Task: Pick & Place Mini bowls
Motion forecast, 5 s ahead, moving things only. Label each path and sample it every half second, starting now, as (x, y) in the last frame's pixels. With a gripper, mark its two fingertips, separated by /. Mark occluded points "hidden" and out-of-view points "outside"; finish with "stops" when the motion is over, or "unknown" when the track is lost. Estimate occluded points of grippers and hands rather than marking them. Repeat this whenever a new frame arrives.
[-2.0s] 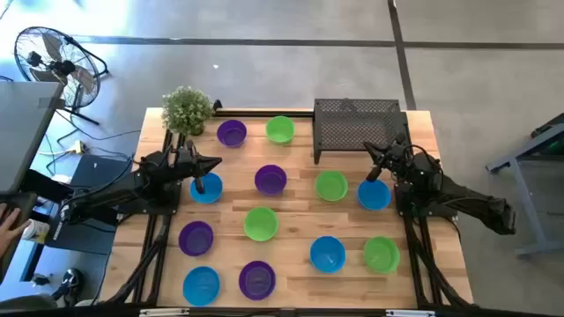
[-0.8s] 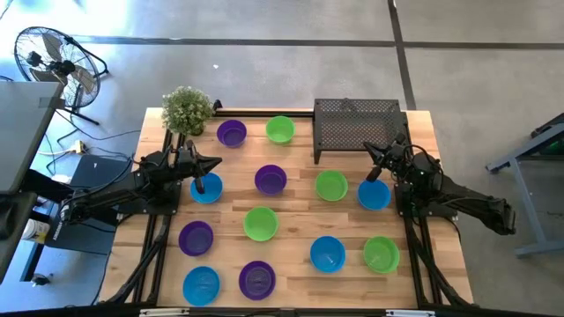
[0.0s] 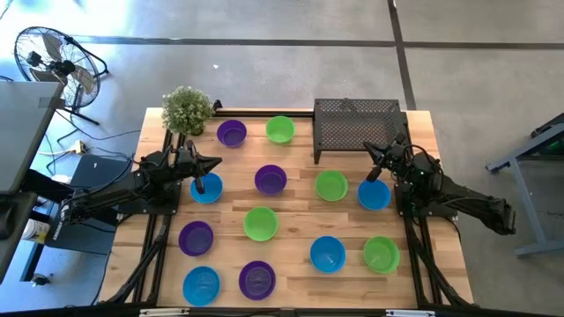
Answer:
robot's right gripper: (363, 143)/(363, 143) (363, 143)/(363, 143) (363, 143)/(363, 143) (367, 140)/(367, 140) (361, 145)/(361, 145) (343, 159)/(343, 159) (330, 187)/(331, 184) (326, 206)/(328, 197) (328, 200)/(330, 192) (327, 199)/(327, 197) (323, 205)/(323, 205)

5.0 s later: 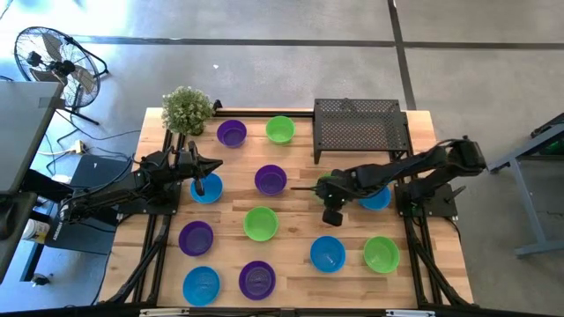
green mini bowl: (330, 188) (327, 194) (326, 195) (325, 196) (325, 196) (324, 198) (324, 196) (324, 190) (330, 152) (334, 120) (336, 111)
robot's right gripper: (324, 205)/(324, 204) (330, 193)/(331, 192) (334, 187)/(339, 183) (332, 187)/(334, 186) (334, 189)/(336, 188) (330, 192)/(331, 191) (329, 191)/(329, 191) (326, 183)/(326, 183) (336, 142)/(336, 142) (340, 112)/(341, 112) (344, 105)/(344, 104)

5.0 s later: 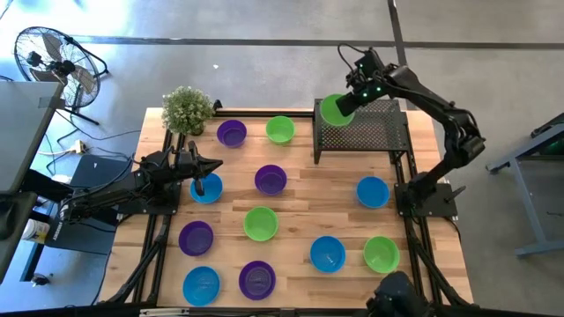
robot's left gripper: (222, 163)/(222, 163) (222, 163)/(222, 163) (222, 163)/(222, 163) (222, 162)/(222, 162) (222, 162)/(222, 162) (222, 162)/(222, 162) (222, 162)/(222, 162) (222, 164)/(222, 164) (223, 163)/(223, 163) (230, 162)/(230, 162) (244, 156)/(244, 156)
robot's right gripper: (344, 104)/(345, 104) (343, 106)/(343, 105) (348, 99)/(348, 99) (345, 101)/(346, 100) (341, 103)/(341, 103) (342, 102)/(345, 101) (345, 88)/(349, 85) (333, 119)/(334, 119) (330, 140)/(330, 140) stops

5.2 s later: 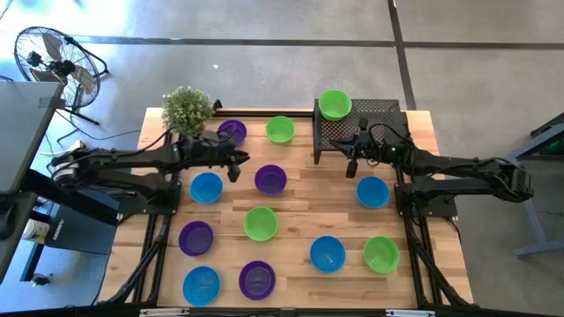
purple mini bowl: (271, 180) (270, 181) (269, 182) (271, 183) (284, 185) (297, 188) (307, 193) stops
robot's left gripper: (249, 153)/(250, 156) (260, 156)/(264, 162) (262, 165)/(266, 172) (264, 173)/(264, 173) (277, 165)/(277, 165) (294, 176)/(294, 176) (305, 177)/(306, 179) (296, 170)/(297, 174) (285, 167)/(285, 167) (276, 165)/(276, 165) (276, 168)/(276, 168)
robot's right gripper: (329, 142)/(329, 141) (329, 143)/(329, 143) (329, 143)/(329, 143) (329, 143)/(329, 143) (329, 143)/(329, 143) (329, 145)/(329, 145) (326, 151)/(326, 151) (326, 155)/(326, 154) (325, 169)/(325, 167) (317, 189)/(318, 182) (322, 189)/(327, 183)

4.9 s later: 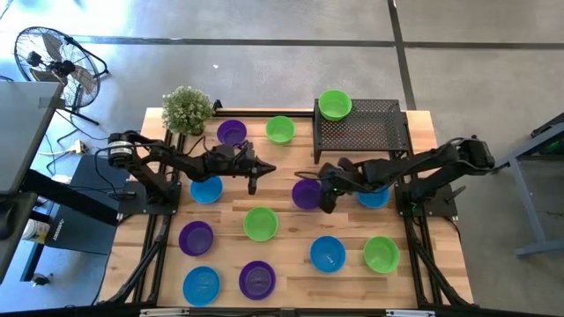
purple mini bowl: (308, 195) (308, 195) (310, 195) (336, 158) (358, 124) (368, 109) (374, 105) stops
robot's right gripper: (320, 191)/(324, 183) (316, 187)/(321, 182) (315, 189)/(315, 188) (339, 153)/(339, 152) (381, 104)/(381, 103) (380, 101)/(380, 101) (389, 98)/(390, 98) (386, 99)/(390, 98) (382, 94)/(382, 94) (351, 117)/(351, 117) (339, 148)/(339, 148)

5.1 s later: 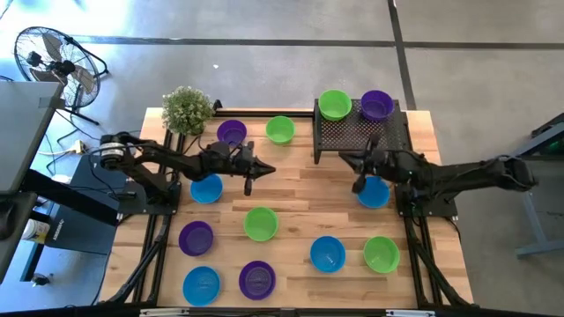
blue mini bowl: (206, 188) (206, 188) (206, 188) (205, 188) hidden (283, 172) (289, 176) (295, 181) stops
robot's left gripper: (276, 170)/(276, 170) (261, 176)/(261, 176) (226, 184)/(230, 189) (217, 190)/(223, 195) (242, 182)/(242, 182) (293, 187)/(293, 187) (301, 194)/(301, 196) (297, 195)/(297, 199) (301, 192)/(301, 193) (288, 182)/(288, 182) (276, 180)/(276, 180)
robot's right gripper: (338, 154)/(338, 154) (339, 165)/(339, 165) (339, 167)/(339, 166) (339, 167)/(339, 167) (339, 164)/(339, 164) (339, 164)/(339, 164) (339, 165)/(339, 165) (339, 165)/(339, 165) (339, 165)/(339, 165) (335, 165)/(335, 165) (322, 172)/(322, 171)

